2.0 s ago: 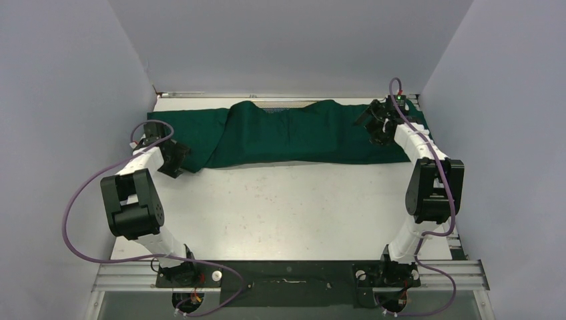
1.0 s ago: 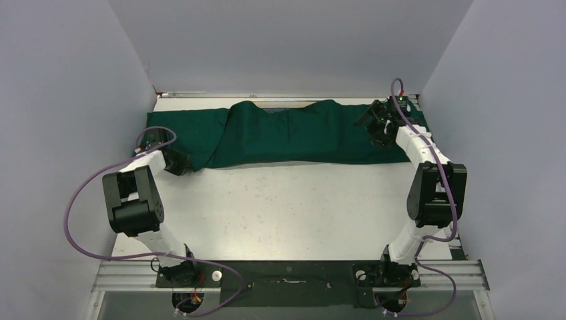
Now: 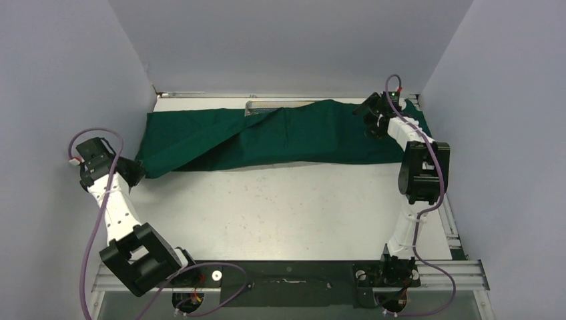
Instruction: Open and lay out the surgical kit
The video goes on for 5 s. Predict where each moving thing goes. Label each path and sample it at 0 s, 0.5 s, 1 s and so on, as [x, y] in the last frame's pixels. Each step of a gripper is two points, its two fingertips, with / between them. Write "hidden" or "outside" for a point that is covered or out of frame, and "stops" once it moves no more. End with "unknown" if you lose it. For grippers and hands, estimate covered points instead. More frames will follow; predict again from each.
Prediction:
dark green surgical drape: [284, 137] [280, 140] [279, 146] [279, 148] [279, 149] [279, 149] [279, 149] [283, 150] stops
left gripper: [141, 179]/[145, 172] [134, 190]/[137, 183] [131, 200]/[134, 194] [133, 206]/[136, 199] [134, 207]/[137, 201] [134, 202]/[137, 196] [137, 196]/[140, 190] [146, 194]/[149, 187] [149, 193]/[152, 186] stops
right gripper: [354, 111]/[371, 135] [349, 107]/[363, 132] [342, 100]/[356, 124] [337, 100]/[349, 121] [338, 109]/[345, 122] [344, 119]/[348, 124] [364, 134]/[369, 138] [371, 166]/[377, 172] [386, 156]/[393, 163] [390, 144]/[398, 152] [388, 147]/[396, 154]

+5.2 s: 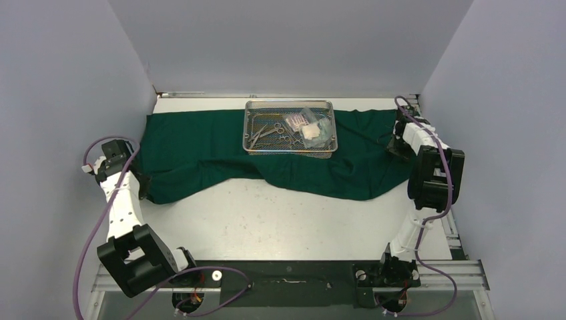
dark green surgical drape: [285, 151] [285, 151] [284, 150] [285, 152] [287, 159] [290, 167] [291, 173] stops
left gripper: [147, 188]/[150, 181] [147, 188]/[150, 181] [140, 181]/[144, 174] [134, 178]/[137, 171] [115, 196]/[139, 185] [93, 217]/[141, 201] [86, 227]/[148, 203] [124, 195]/[163, 169] [154, 168]/[175, 143] [163, 160]/[178, 143] [166, 151]/[176, 140]
right gripper: [387, 149]/[395, 156] [387, 156]/[394, 161] [411, 163]/[415, 168] [420, 176]/[424, 181] [422, 185]/[446, 192] [423, 193]/[470, 203] [416, 198]/[478, 211] [388, 192]/[428, 210] [368, 184]/[392, 206] [372, 178]/[396, 200] [374, 176]/[398, 197]

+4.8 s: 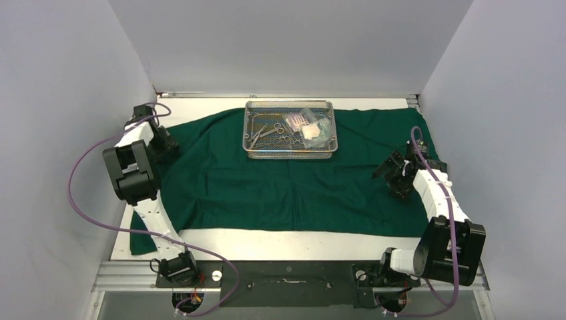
left gripper: [168, 157]/[179, 145] [163, 142]/[173, 133] [159, 135]/[173, 127] [154, 146]/[177, 130] [144, 181]/[164, 163] [145, 199]/[158, 184] [146, 203]/[157, 190] [150, 195]/[165, 180] [153, 187]/[172, 170] [158, 189]/[178, 170] [157, 202]/[174, 183]
right gripper: [373, 175]/[397, 197] [374, 178]/[399, 197] [374, 188]/[399, 208] [377, 183]/[402, 201] [360, 165]/[386, 183] [314, 183]/[335, 197] [294, 198]/[309, 212] [305, 183]/[322, 198] [315, 169]/[334, 184] [337, 166]/[358, 182] [352, 178]/[376, 198]

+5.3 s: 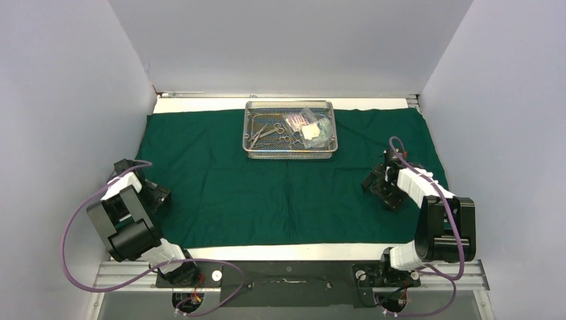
left gripper: [157, 211]/[171, 192] [155, 204]/[169, 187] [156, 202]/[167, 188] [152, 202]/[162, 189] [153, 194]/[163, 186] [162, 171]/[182, 155] [164, 185]/[190, 163] [165, 193]/[191, 170] [163, 193]/[188, 172] [161, 195]/[186, 174] [160, 196]/[184, 175]
right gripper: [363, 187]/[389, 210] [367, 165]/[395, 189] [370, 160]/[397, 181] [380, 159]/[405, 179] [385, 157]/[409, 173] [377, 141]/[400, 155] [373, 132]/[393, 146] [378, 128]/[395, 142] [388, 136]/[405, 151] [387, 159]/[408, 177] [387, 179]/[412, 200]

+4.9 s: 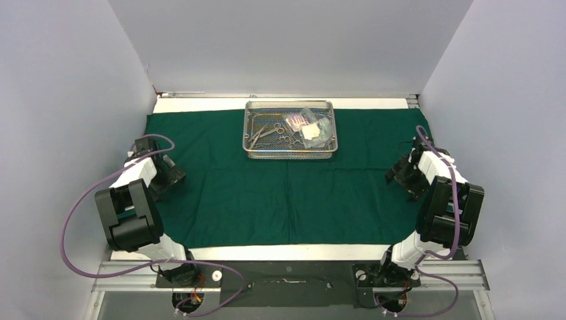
wire mesh instrument tray: [290, 130] [290, 130] [290, 130] [290, 130] [290, 130] [290, 130] [290, 130] [290, 130] [290, 130] [295, 130] [316, 131]
left gripper: [160, 196]/[185, 175] [158, 198]/[180, 179] [155, 198]/[176, 179] [150, 159]/[173, 141] [172, 141]/[201, 118] [222, 142]/[243, 129] [233, 142]/[246, 132] [239, 144]/[247, 138] [242, 147]/[248, 143] [248, 148]/[253, 145] [269, 150]/[274, 147]
right gripper: [386, 179]/[411, 200] [396, 184]/[418, 205] [411, 192]/[429, 209] [398, 156]/[420, 176] [363, 131]/[387, 151] [330, 136]/[353, 147] [330, 142]/[345, 150] [330, 147]/[339, 151] [330, 149]/[336, 151] [335, 147]/[341, 150] [358, 145]/[364, 148]

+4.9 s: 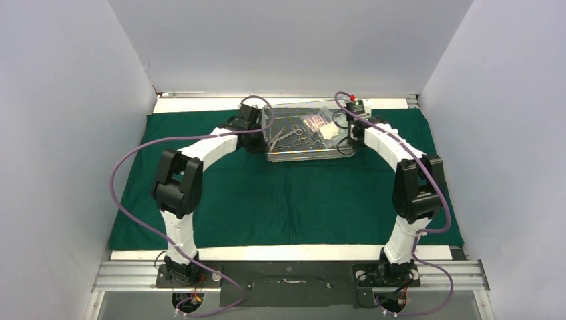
wire mesh instrument tray: [309, 131] [348, 132] [373, 134] [381, 135] [385, 135] [389, 134] [389, 134] [389, 134] [384, 134] stops
left gripper: [262, 150]/[267, 147] [300, 150]/[306, 147] [326, 153]/[332, 150] [336, 156]/[342, 152] [343, 158]/[352, 153] [339, 150]/[349, 146] [337, 144]/[350, 139] [340, 148]/[352, 144] [340, 148]/[352, 143] [336, 148]/[347, 144] [335, 149]/[345, 145]
right gripper: [351, 144]/[357, 147] [388, 149]/[394, 152] [414, 153]/[420, 156] [422, 152]/[429, 155] [429, 150]/[435, 152] [434, 144]/[439, 148] [432, 144]/[439, 148] [431, 144]/[437, 148] [425, 144]/[432, 148] [418, 147]/[425, 150] [417, 150]/[424, 154]

